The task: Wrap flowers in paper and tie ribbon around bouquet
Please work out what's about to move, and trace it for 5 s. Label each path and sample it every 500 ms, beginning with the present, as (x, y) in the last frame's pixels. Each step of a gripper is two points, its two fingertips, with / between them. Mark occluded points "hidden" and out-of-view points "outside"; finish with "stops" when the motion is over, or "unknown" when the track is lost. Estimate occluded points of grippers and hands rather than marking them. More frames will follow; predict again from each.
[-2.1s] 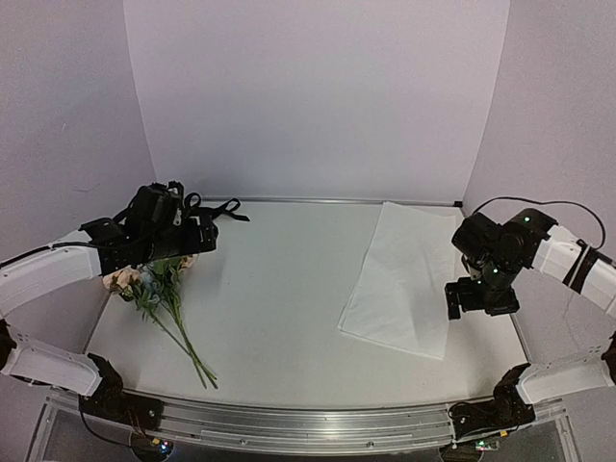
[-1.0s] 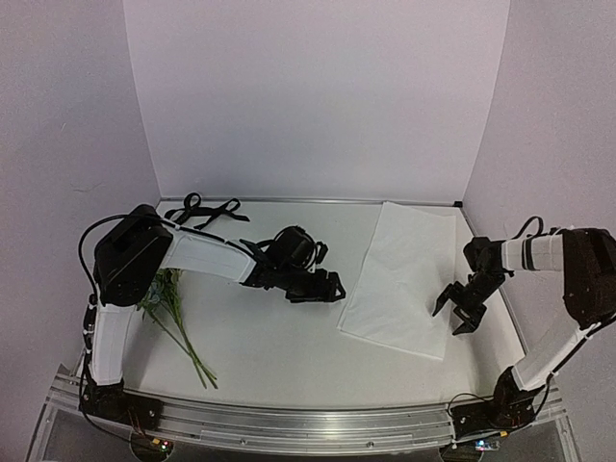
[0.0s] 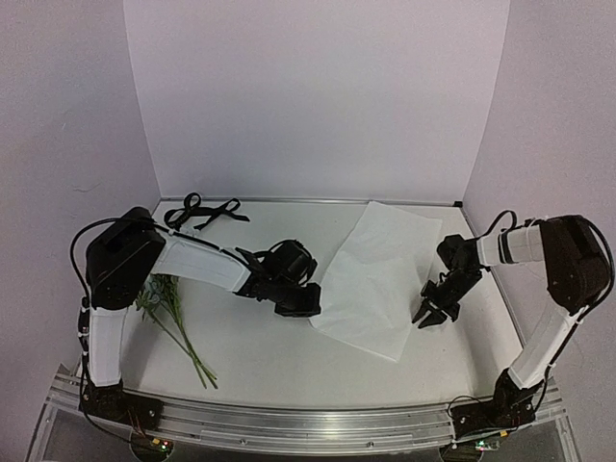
white wrapping paper: (376, 281) (359, 285) (341, 288) (331, 289) (325, 289) (318, 288) (323, 291) (329, 295) stops
robot's left gripper: (319, 311)/(319, 311) (280, 324)/(287, 324) (269, 325)/(281, 325) (264, 327)/(275, 327) (268, 330)/(269, 330) (269, 298)/(270, 298) (326, 279)/(326, 279) (383, 319)/(383, 319) (385, 325)/(385, 325) (385, 324)/(385, 324) (383, 337)/(384, 337)
robot's right gripper: (414, 322)/(419, 326) (377, 325)/(384, 328) (370, 327)/(377, 331) (369, 327)/(377, 331) (369, 327)/(377, 331) (358, 327)/(366, 331) (350, 319)/(367, 329) (411, 296)/(441, 307) (389, 275)/(418, 287) (391, 245)/(415, 267) (369, 191)/(392, 222)

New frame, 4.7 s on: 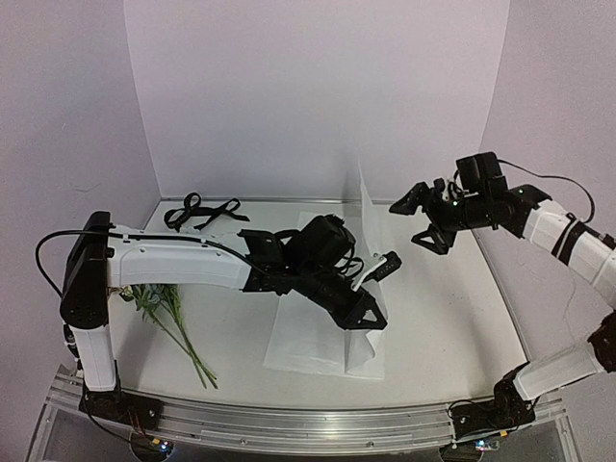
white wrapping paper: (332, 295) (334, 296) (347, 308) (356, 316) (354, 319) (352, 321) (351, 322) (348, 322) (344, 321) (345, 318) (354, 316)
robot's left gripper: (384, 327)/(384, 327) (383, 341)/(383, 341) (385, 346)/(385, 346) (384, 350)/(384, 350) (369, 343)/(369, 343) (380, 332)/(380, 332) (377, 333)/(377, 333) (378, 329)/(378, 329) (362, 316)/(372, 331) (288, 255)/(308, 258) (300, 287)/(316, 282)
robot's right gripper: (390, 210)/(412, 238) (363, 204)/(389, 232) (340, 244)/(371, 263) (344, 289)/(355, 292) (346, 275)/(348, 275) (312, 258)/(344, 274) (305, 276)/(339, 291) (320, 300)/(344, 304) (337, 303)/(337, 303) (343, 284)/(343, 284) (364, 281)/(364, 281)

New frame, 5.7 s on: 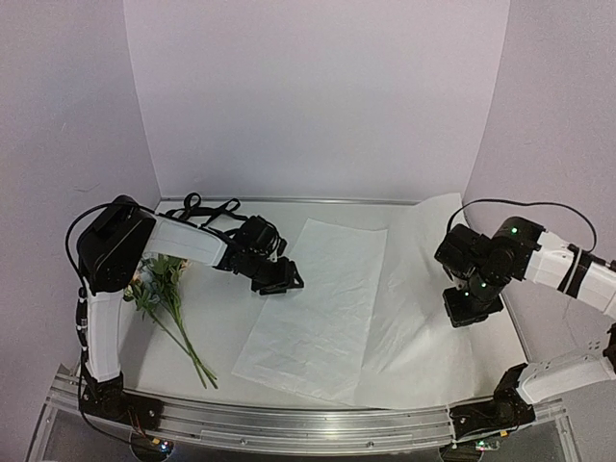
white wrapping paper: (368, 313) (351, 313) (335, 305) (330, 300) stops
robot's left gripper: (285, 291)/(302, 286) (275, 271)/(293, 267) (268, 289)/(290, 286) (247, 305)/(270, 303) (237, 288)/(257, 285) (239, 279)/(260, 277) (233, 279)/(254, 277) (206, 255)/(237, 245) (148, 333)/(180, 309) (159, 326)/(186, 307) (171, 317)/(176, 314)
robot's right gripper: (459, 319)/(459, 319) (450, 344)/(450, 344) (405, 340)/(417, 343) (412, 341)/(447, 355) (402, 317)/(418, 323) (384, 317)/(397, 321) (377, 342)/(390, 343) (359, 325)/(387, 328) (360, 321)/(391, 325) (363, 323)/(394, 327) (359, 311)/(391, 314)

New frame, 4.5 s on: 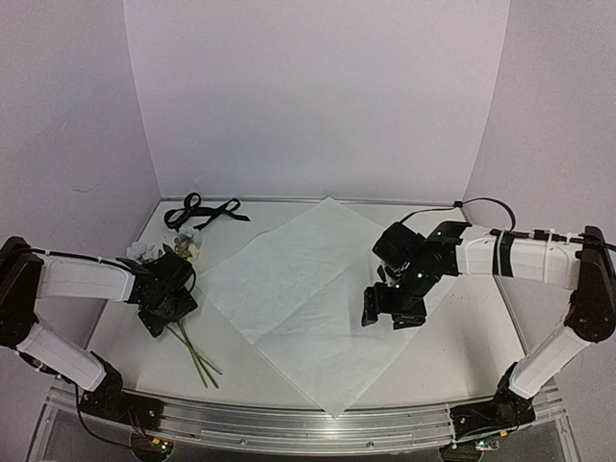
white wrapping paper: (327, 297) (327, 297) (327, 297) (326, 298) (325, 298) (324, 298) (324, 298) (324, 298) (324, 298) (322, 300) (313, 308)
peach and blue flower bouquet: (165, 288) (166, 283) (171, 235) (223, 232) (278, 234) (333, 235) (333, 242) (333, 242) (333, 242) (331, 243) (322, 248)
robot's left gripper: (161, 326)/(186, 307) (171, 316)/(175, 314) (172, 272)/(176, 271) (278, 230)/(281, 229) (326, 251)/(329, 251) (320, 263)/(329, 262) (298, 257)/(331, 255) (216, 285)/(247, 270) (240, 276)/(268, 263) (259, 284)/(285, 270) (241, 293)/(266, 277)
robot's right gripper: (363, 323)/(394, 326) (358, 310)/(390, 314) (376, 310)/(408, 315) (404, 320)/(436, 327) (425, 326)/(458, 332) (431, 333)/(464, 338) (426, 329)/(463, 333) (415, 330)/(449, 329) (408, 324)/(440, 327) (390, 310)/(420, 315) (383, 319)/(399, 322)

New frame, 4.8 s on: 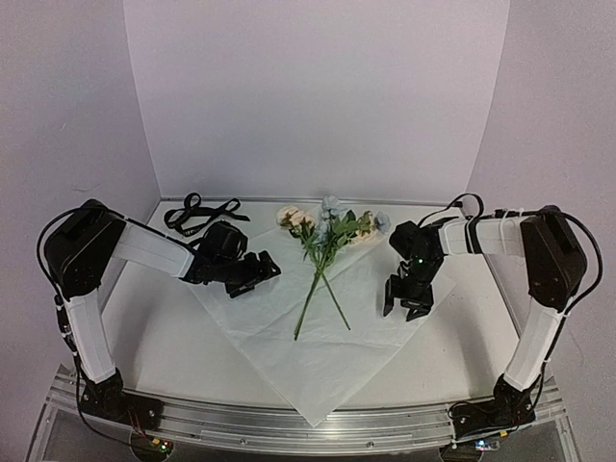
white wrapping paper: (319, 303) (305, 316) (297, 323) stops
peach and blue flower bouquet: (328, 244) (314, 253) (305, 258) (305, 258) (305, 258) (306, 257) (307, 252) (308, 245) (314, 242) (317, 244) (319, 248)
robot's left gripper: (252, 287)/(278, 272) (229, 302)/(256, 285) (217, 302)/(245, 288) (204, 315)/(228, 304) (205, 321)/(226, 311) stops
robot's right gripper: (385, 314)/(407, 318) (378, 330)/(393, 332) (342, 300)/(362, 300) (307, 311)/(323, 309) (302, 315)/(316, 313) (306, 315)/(307, 315) (296, 305)/(297, 305) (314, 288)/(315, 288) (317, 280)/(318, 280) (314, 299)/(315, 299) (316, 308)/(317, 308)

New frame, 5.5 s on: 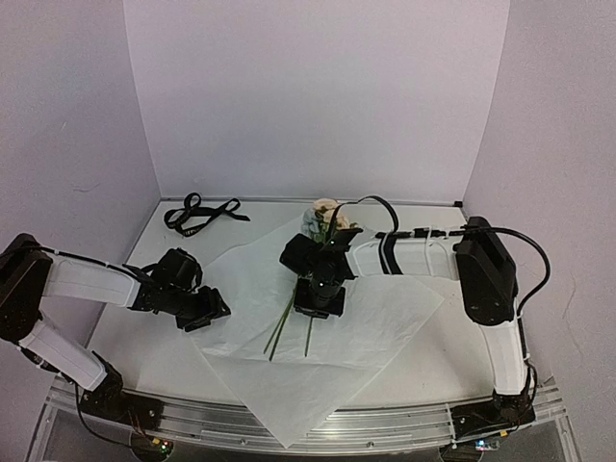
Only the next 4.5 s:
white wrapping paper: (299, 320) (299, 320) (299, 320) (299, 320) (299, 320) (299, 317) (300, 310) (300, 299) (300, 296) (302, 293)
robot's left gripper: (210, 322)/(229, 312) (206, 320)/(229, 309) (201, 307)/(225, 294) (192, 313)/(216, 300) (191, 314)/(214, 301) (193, 317)/(215, 305) (195, 309)/(216, 297) (201, 298)/(222, 288) (212, 298)/(232, 290) (247, 315)/(263, 313)
robot's right gripper: (312, 314)/(313, 314) (290, 315)/(324, 316) (327, 378)/(346, 343) (313, 426)/(305, 380) (320, 431)/(310, 390) (309, 421)/(307, 410) (311, 384)/(311, 384) (310, 321)/(310, 321) (312, 298)/(312, 298) (318, 294)/(318, 294)

